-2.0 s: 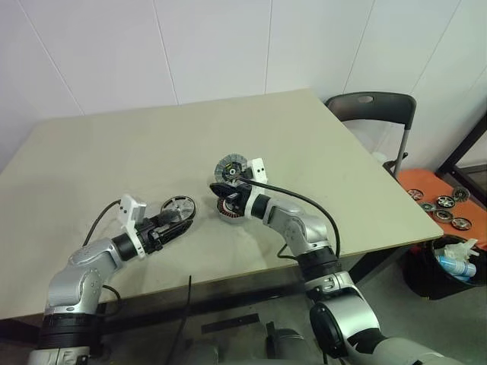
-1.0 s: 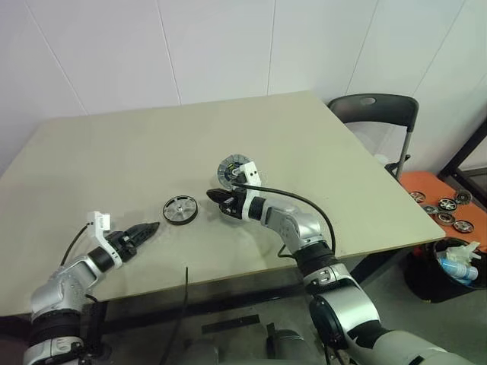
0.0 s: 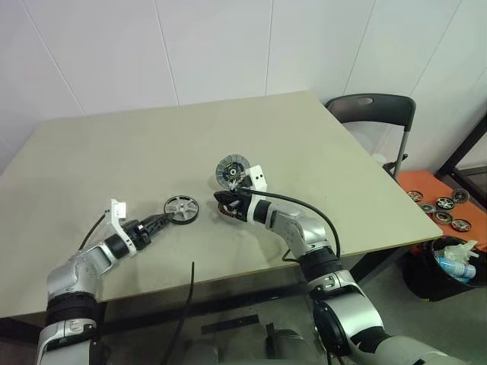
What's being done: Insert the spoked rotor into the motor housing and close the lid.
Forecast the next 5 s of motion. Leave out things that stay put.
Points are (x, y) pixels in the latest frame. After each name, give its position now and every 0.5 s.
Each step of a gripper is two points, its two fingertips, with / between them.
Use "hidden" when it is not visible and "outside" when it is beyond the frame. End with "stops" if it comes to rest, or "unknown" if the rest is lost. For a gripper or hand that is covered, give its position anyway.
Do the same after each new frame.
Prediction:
spoked rotor: (181, 210) (196, 209) (207, 209) (207, 209) (206, 209) (207, 205) (203, 198) (216, 193) (230, 201) (234, 196) (239, 197)
left gripper: (170, 214)/(174, 214) (198, 211)/(203, 211) (218, 209)/(225, 209) (218, 209)/(225, 209) (216, 209)/(223, 209) (211, 205)/(216, 204) (205, 196)/(209, 195) (217, 191)/(220, 191) (231, 197)/(234, 199) (236, 192)/(239, 195) (241, 194)/(243, 196)
right gripper: (214, 195)/(218, 192) (214, 196)/(218, 193) (215, 195)/(219, 193) (216, 192)/(220, 190) (251, 194)/(254, 192) (252, 198)/(255, 195) (249, 198)/(252, 196) (254, 191)/(257, 189) (266, 185)/(269, 182) (267, 189)/(270, 187) (266, 191)/(269, 190)

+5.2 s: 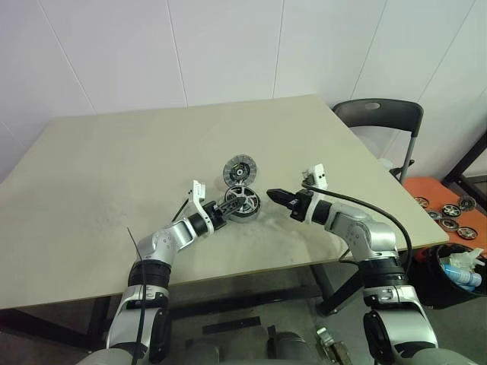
spoked rotor: (242, 201) (235, 201) (235, 205) (234, 210) (234, 212) (230, 208) (230, 207) (237, 211) (238, 211) (237, 209) (229, 182)
left gripper: (243, 197)/(246, 199) (243, 194)/(245, 196) (238, 204)/(240, 206) (233, 213)/(236, 215) (228, 217)/(231, 220) (221, 208)/(225, 209) (220, 207)/(224, 208) (231, 214)/(235, 216) (233, 213)/(237, 215) (232, 210)/(236, 212) (225, 183)/(228, 186)

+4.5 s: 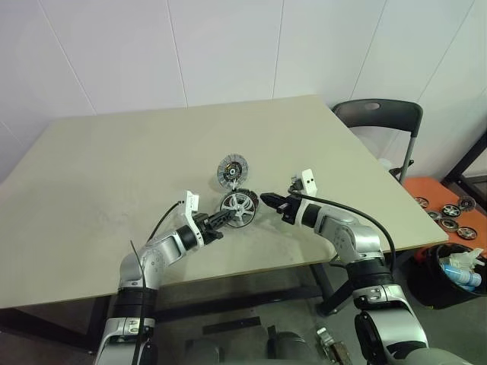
spoked rotor: (237, 209) (229, 182) (232, 176) (229, 184) (236, 180) (231, 184) (239, 187) (239, 193) (240, 200) (237, 202) (234, 202)
left gripper: (232, 210)/(236, 212) (225, 183)/(228, 186) (227, 177)/(229, 179) (225, 183)/(227, 185) (231, 177)/(233, 180) (226, 183)/(229, 185) (232, 186)/(235, 188) (233, 189)/(237, 192) (236, 186)/(239, 192) (206, 163)/(209, 166) (187, 187)/(199, 199)
right gripper: (260, 195)/(263, 194) (258, 196)/(261, 194) (257, 196)/(260, 194) (258, 198)/(261, 196) (256, 199)/(259, 197) (256, 201)/(259, 199) (256, 201)/(259, 200) (256, 202)/(259, 200) (256, 202)/(259, 199) (250, 198)/(253, 196) (218, 195)/(221, 193)

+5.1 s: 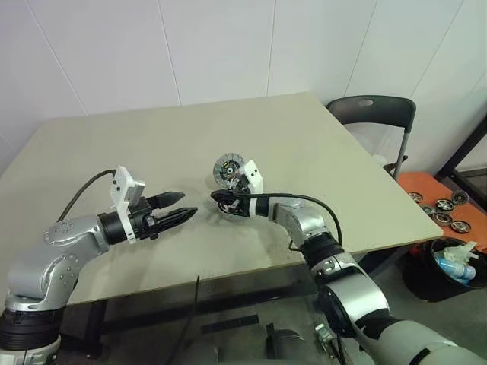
left gripper: (185, 195)/(198, 208) (176, 198)/(190, 211) (166, 191)/(181, 204) (171, 192)/(186, 205) (174, 196)/(189, 208) (175, 202)/(191, 214) (174, 206)/(190, 218) (172, 208)/(189, 220) stops
right gripper: (211, 195)/(214, 192) (217, 181)/(220, 179) (228, 195)/(231, 193) (229, 189)/(232, 186) (233, 190)/(235, 188) (236, 195)/(238, 193) (236, 201)/(238, 199) (235, 205)/(237, 203) (234, 207)/(236, 205) (235, 204)/(237, 202) (238, 206)/(241, 203)

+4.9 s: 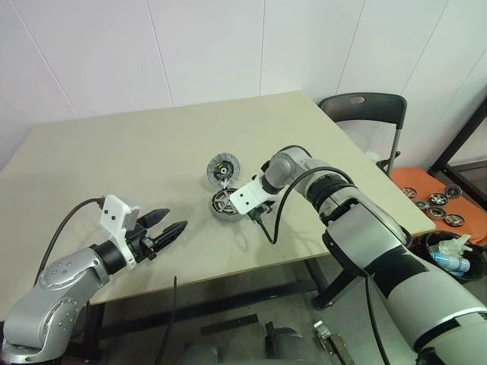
spoked rotor: (229, 202) (228, 203) (223, 210) (216, 212) (208, 210) stops
round motor housing with copper coils: (229, 205) (228, 206) (223, 214) (216, 216) (208, 213) stops
grey motor lid with circuit board: (224, 170) (228, 171) (229, 180) (230, 184) (229, 185) (230, 183) (230, 183) (230, 183) (230, 183) (220, 193) (216, 198)
left gripper: (170, 209)/(188, 221) (171, 208)/(189, 220) (173, 207)/(190, 218) (176, 207)/(194, 218) (176, 209)/(193, 219) (176, 210)/(193, 220) (171, 205)/(189, 215) (146, 186)/(167, 195) (132, 179)/(153, 190) (140, 181)/(159, 192) (141, 182)/(161, 193)
right gripper: (239, 205)/(241, 203) (236, 206)/(238, 204) (229, 211)/(231, 209) (221, 219)/(223, 216) (205, 223)/(207, 221) (205, 220)/(207, 218) (196, 172)/(197, 163) (231, 141)/(234, 138) (243, 163)/(245, 161) (218, 184)/(221, 182) (201, 195)/(204, 192)

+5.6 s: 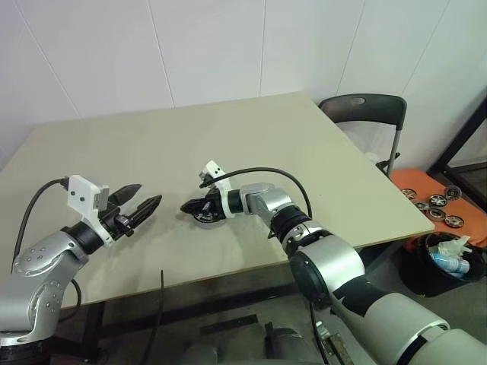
right gripper: (180, 208)/(183, 205) (186, 191)/(189, 189) (173, 189)/(176, 187) (164, 177)/(166, 173) (191, 197)/(194, 188) (218, 217)/(221, 203) (207, 214)/(212, 199) (197, 214)/(202, 199) (202, 207)/(207, 193) (217, 194)/(223, 181) (217, 214)/(221, 200)

